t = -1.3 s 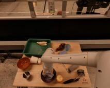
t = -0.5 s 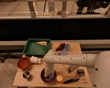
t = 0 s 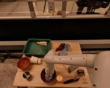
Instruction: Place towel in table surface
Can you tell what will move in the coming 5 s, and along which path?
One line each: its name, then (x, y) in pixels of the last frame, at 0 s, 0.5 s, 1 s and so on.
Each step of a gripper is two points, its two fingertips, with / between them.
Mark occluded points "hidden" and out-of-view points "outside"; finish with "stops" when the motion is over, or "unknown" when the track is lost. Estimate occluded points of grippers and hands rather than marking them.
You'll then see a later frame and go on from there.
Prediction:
small gray-blue towel: (49, 76) (49, 74) (49, 72) (49, 69) (48, 67) (48, 64) (47, 61) (47, 59) (46, 58) (46, 58) (45, 59)
purple bowl: (48, 75) (48, 74) (48, 74) (48, 73) (48, 73) (48, 73) (48, 74) stops
robot's right gripper: (50, 75)/(48, 75) (49, 74)/(48, 74) (50, 71)/(46, 72) (49, 68)/(47, 68) (48, 67)/(47, 67) (47, 64)/(46, 64) (46, 60)/(45, 60) (47, 57)/(46, 57) (47, 58)/(46, 58) (46, 58)/(45, 58) (45, 58)/(44, 58)

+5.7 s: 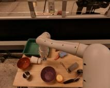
small gray-blue towel: (44, 58) (46, 59) (46, 60) (47, 61) stops
robot's right gripper: (44, 57)/(44, 57) (50, 57)/(43, 60) (51, 57)/(41, 61) stops

